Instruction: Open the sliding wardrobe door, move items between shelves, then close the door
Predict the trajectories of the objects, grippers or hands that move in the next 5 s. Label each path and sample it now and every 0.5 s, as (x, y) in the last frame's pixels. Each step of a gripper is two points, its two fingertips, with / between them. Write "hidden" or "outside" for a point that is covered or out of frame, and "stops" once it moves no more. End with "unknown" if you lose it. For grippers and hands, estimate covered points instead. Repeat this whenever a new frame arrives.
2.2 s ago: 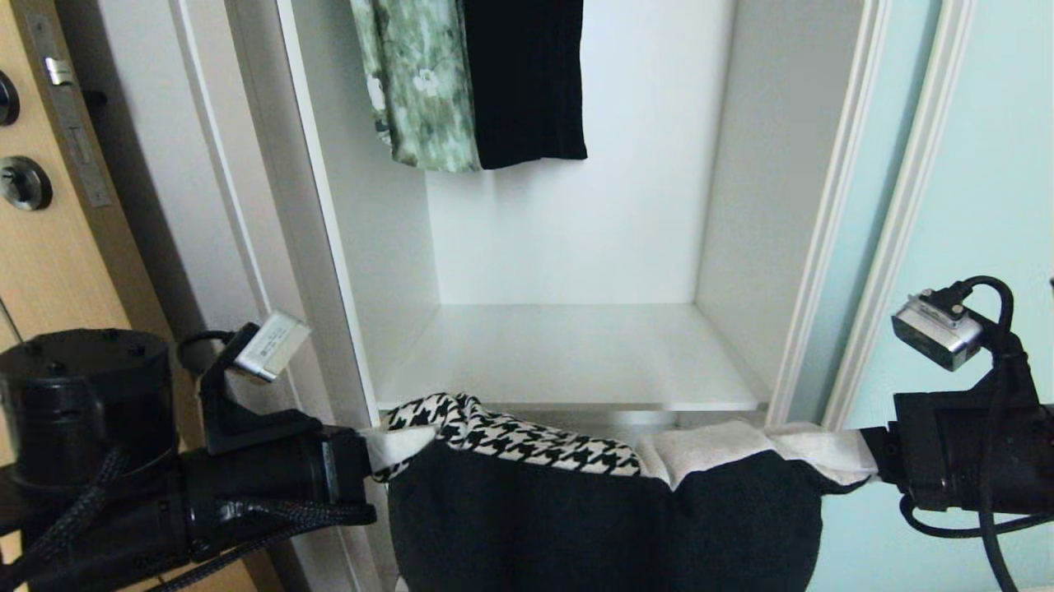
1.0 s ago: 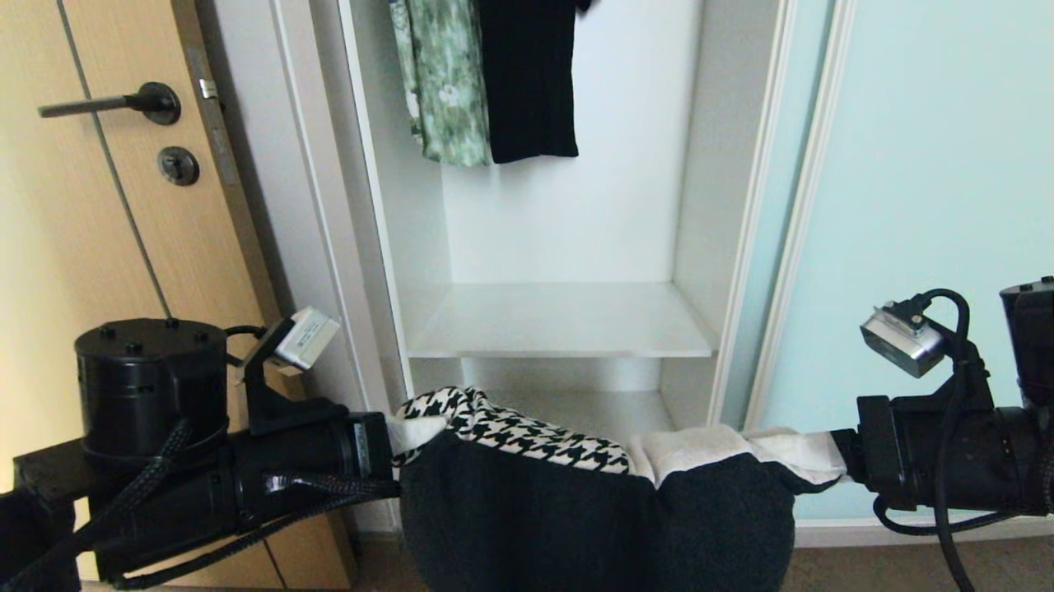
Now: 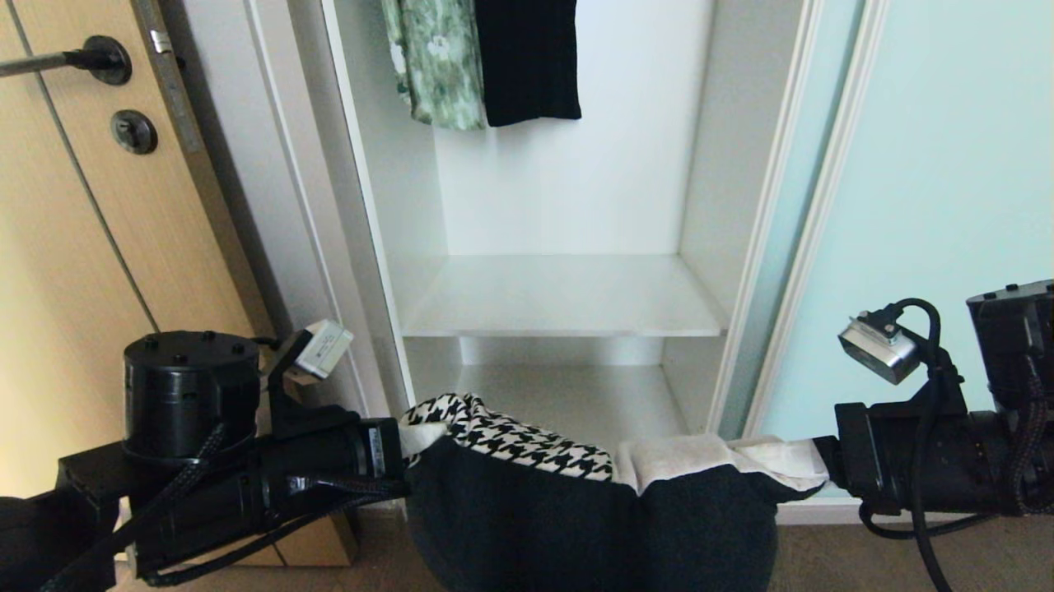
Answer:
houndstooth patchwork cushion: (596, 511) (596, 504) (596, 498) (597, 494) (599, 490) (599, 487) (594, 457) (586, 420) (578, 341) (579, 291) (577, 284)
light blue sliding wardrobe door: (935, 263) (946, 256) (955, 250) (961, 247) (963, 250) (965, 258) (965, 264) stops
robot's left gripper: (439, 421)/(440, 421) (441, 421)/(443, 421) (444, 423)/(446, 423) (444, 425)/(446, 425) (445, 427)/(447, 427) (447, 429)/(448, 429) (448, 437)/(450, 437) (453, 383)/(455, 382) (463, 301)/(464, 301) (467, 236)/(469, 236) (474, 284)/(475, 284)
robot's right gripper: (736, 444)/(738, 446) (731, 440)/(734, 441) (729, 441)/(732, 443) (728, 442)/(731, 444) (727, 442)/(729, 444) (726, 443)/(729, 445) (725, 441)/(728, 443) (701, 400)/(704, 402) (685, 296)/(688, 298) (686, 226)/(688, 228) (674, 265)/(676, 266)

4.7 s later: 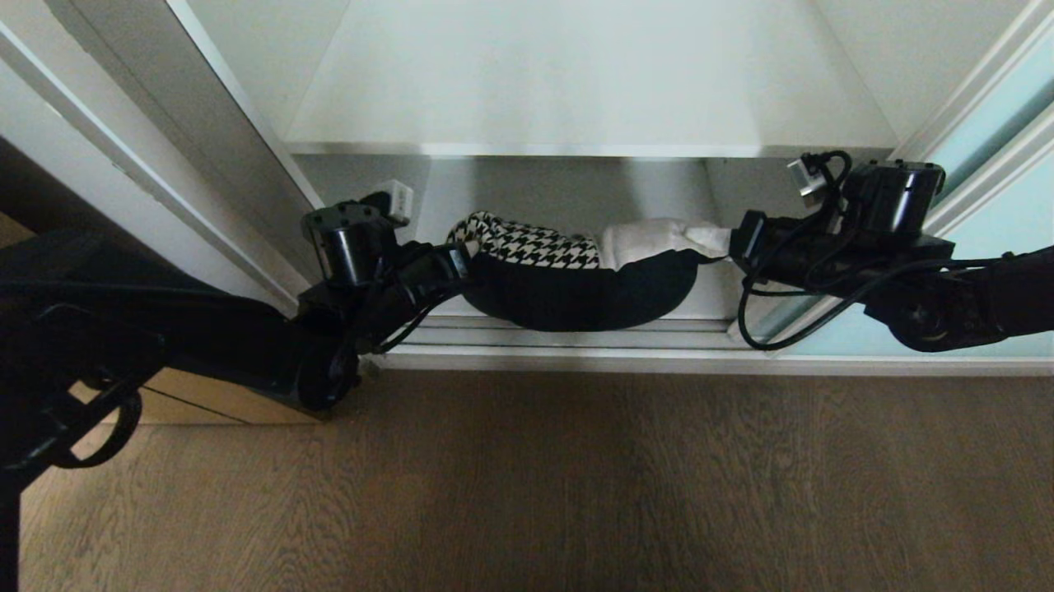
houndstooth patchwork cushion: (580, 276) (575, 287) (570, 298) (568, 302) stops
light blue sliding wardrobe door: (965, 271) (965, 271) (965, 271) (965, 271) (972, 307) (982, 372) (985, 395) stops
robot's left gripper: (470, 241)/(471, 241) (473, 302)/(474, 302) (472, 363)/(474, 363) (472, 365)/(473, 365) (471, 368)/(473, 367) (472, 369)/(473, 369) (457, 365)/(458, 365) (456, 362)/(457, 362) (452, 366)/(455, 366) (437, 357)/(469, 353) (432, 368)/(477, 363)
robot's right gripper: (687, 226)/(688, 228) (671, 287)/(673, 289) (669, 319)/(670, 321) (666, 332)/(668, 334) (664, 339)/(666, 340) (664, 340)/(666, 342) (664, 342)/(666, 343) (662, 345)/(664, 346) (662, 351)/(664, 352) (662, 348)/(668, 352) (653, 347)/(677, 359)

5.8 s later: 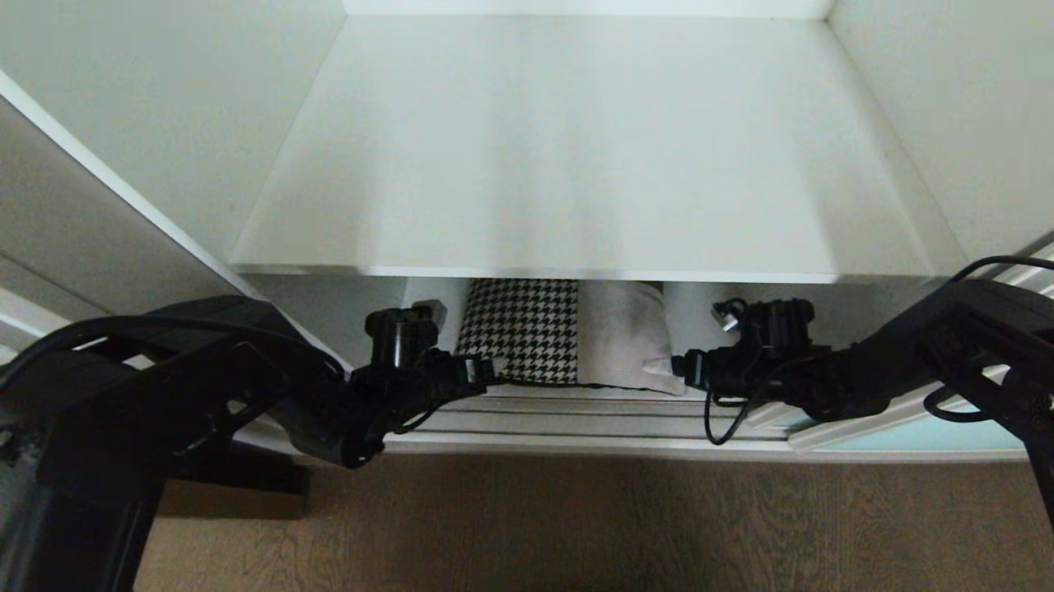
houndstooth patchwork cushion: (567, 312) (567, 312) (567, 312) (566, 306) (563, 268) (562, 247) (562, 243) stops
light blue sliding wardrobe door: (985, 395) (985, 395) (985, 395) (983, 383) (973, 319) (967, 286) (965, 280) stops
robot's left gripper: (447, 358)/(500, 357) (446, 353)/(497, 355) (446, 360)/(482, 362) (458, 351)/(459, 351) (456, 356)/(457, 356) (453, 367)/(454, 367) (424, 365)/(425, 365) (343, 348)/(344, 348) (123, 421)/(125, 420) outside outside
robot's right gripper: (643, 362)/(677, 374) (642, 365)/(677, 378) (647, 365)/(678, 377) (664, 370)/(666, 371) (667, 374)/(667, 375) (671, 375)/(672, 375) (686, 394)/(687, 394) (745, 424)/(746, 424) (863, 509)/(864, 509) outside outside

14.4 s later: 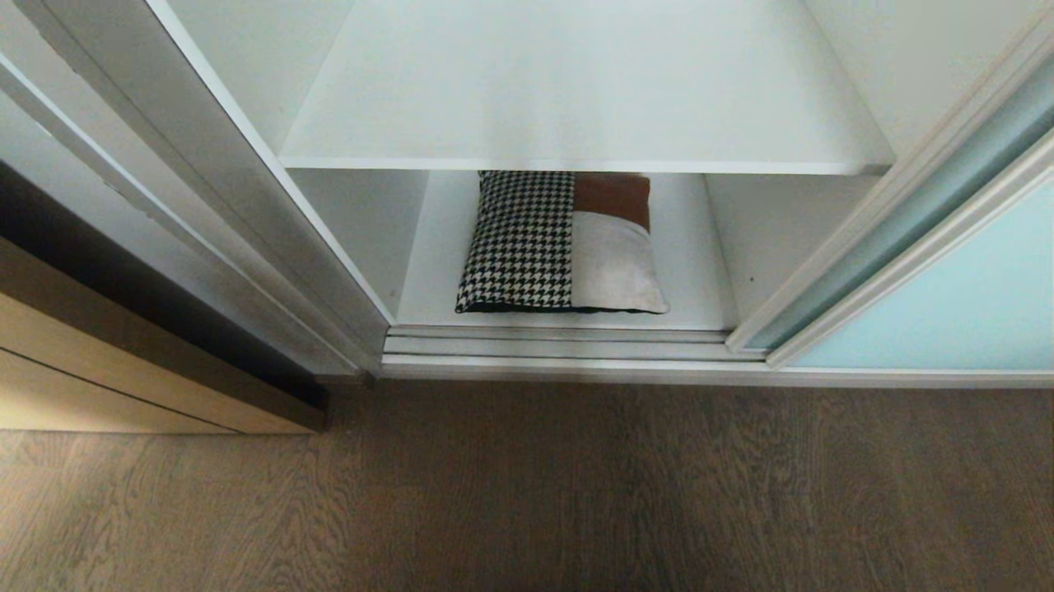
light blue sliding wardrobe door: (962, 273) (954, 266) (934, 241) (905, 210) (866, 194) (832, 184) (811, 181) (790, 179) (775, 178) stops
robot's right gripper: outside outside outside (963, 77)/(962, 79) outside outside stops

